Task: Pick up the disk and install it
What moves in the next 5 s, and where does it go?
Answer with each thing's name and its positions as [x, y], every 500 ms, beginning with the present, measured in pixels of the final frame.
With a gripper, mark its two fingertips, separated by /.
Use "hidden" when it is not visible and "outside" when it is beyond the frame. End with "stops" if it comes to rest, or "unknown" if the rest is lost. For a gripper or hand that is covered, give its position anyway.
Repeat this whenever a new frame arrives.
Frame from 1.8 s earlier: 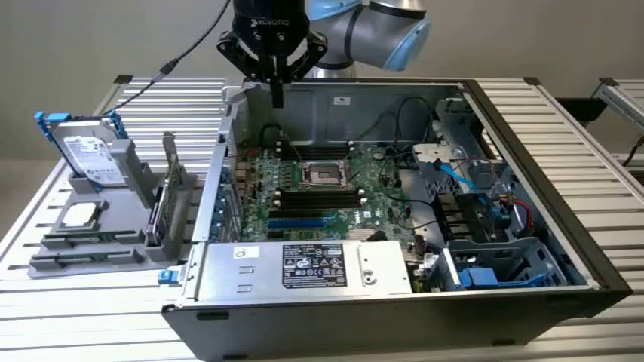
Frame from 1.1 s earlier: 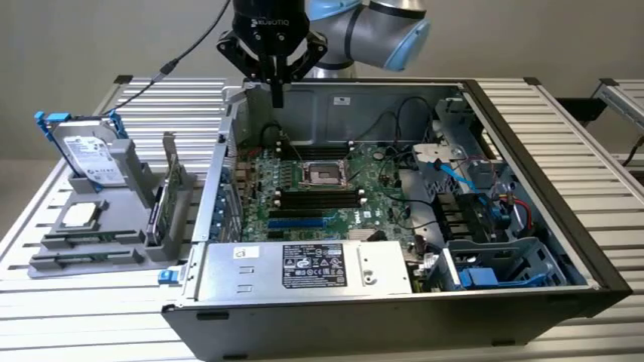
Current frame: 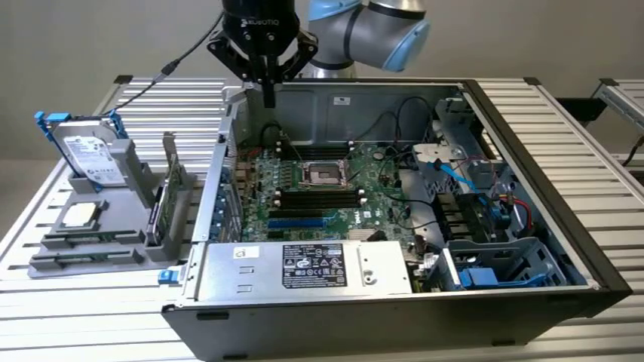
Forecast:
gripper: [271, 104]/[271, 104] [255, 104]/[254, 104] [238, 104]/[237, 104] [221, 104]/[220, 104] [203, 104]/[203, 104] [186, 104]/[186, 104] [169, 104]/[168, 104] [154, 103]/[153, 103] [142, 105]/[142, 105] [140, 108]/[140, 108] [136, 107]/[135, 107]

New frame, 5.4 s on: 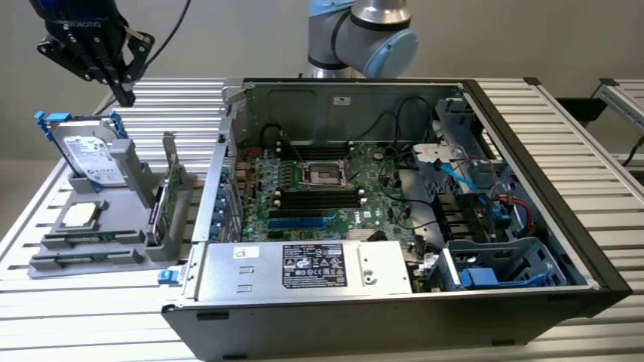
gripper: [129, 103]/[129, 103] [121, 100]/[121, 100] [111, 97]/[111, 97] [103, 95]/[103, 96] [96, 94]/[96, 94] [89, 92]/[89, 92] [81, 91]/[81, 91] [73, 90]/[73, 90] [66, 90]/[65, 90] [59, 89]/[59, 89] [57, 89]/[56, 89]

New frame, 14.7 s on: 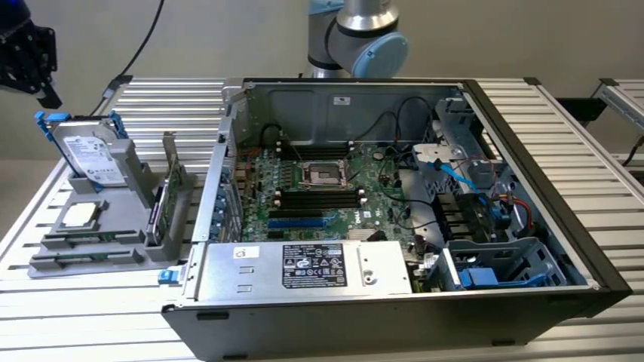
gripper: [53, 106]/[53, 106] [52, 106]/[52, 107] [52, 107]/[52, 107] [52, 107]/[52, 107] [54, 102]/[49, 112] [56, 98]/[47, 115] [56, 98]/[48, 116] [56, 99]/[49, 117] [56, 99]/[49, 117] [57, 100]/[50, 118] [60, 104]/[53, 123]

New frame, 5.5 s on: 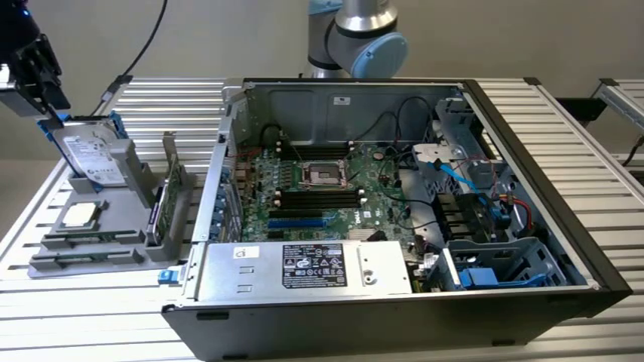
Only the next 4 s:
gripper: [63, 108]/[56, 127] [65, 112]/[59, 130] [65, 113]/[59, 131] [67, 116]/[61, 135] [70, 118]/[63, 136] [71, 119]/[63, 138] [71, 120]/[63, 139] stops

